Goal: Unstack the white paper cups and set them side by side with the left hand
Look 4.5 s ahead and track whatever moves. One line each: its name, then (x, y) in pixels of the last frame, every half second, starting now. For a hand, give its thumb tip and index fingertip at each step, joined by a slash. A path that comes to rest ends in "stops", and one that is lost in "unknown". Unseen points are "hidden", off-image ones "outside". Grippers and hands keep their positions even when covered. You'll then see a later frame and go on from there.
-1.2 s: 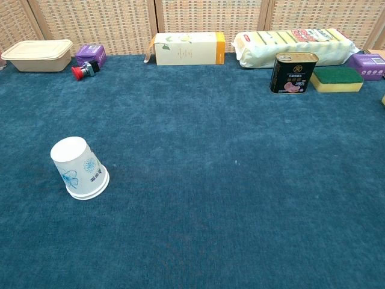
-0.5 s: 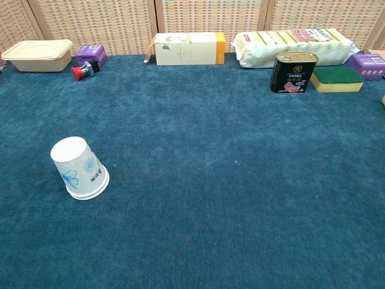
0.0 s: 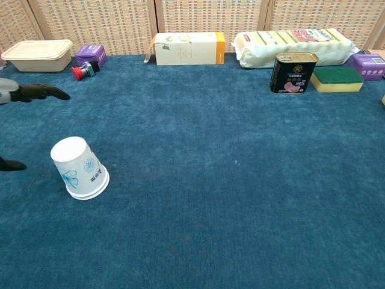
white paper cup with blue flowers: (79, 166) (79, 166) (79, 165) (75, 151) (51, 112) (31, 126) (29, 161) (40, 163) (45, 164) (45, 164)
left robot hand: (26, 167)/(70, 98) (55, 170)/(89, 128) (62, 165)/(88, 137) (56, 149)/(81, 123) (22, 107)/(51, 78) (1, 120)/(28, 93) (7, 157)/(29, 133) (21, 160)/(44, 134) (28, 161)/(52, 132) outside

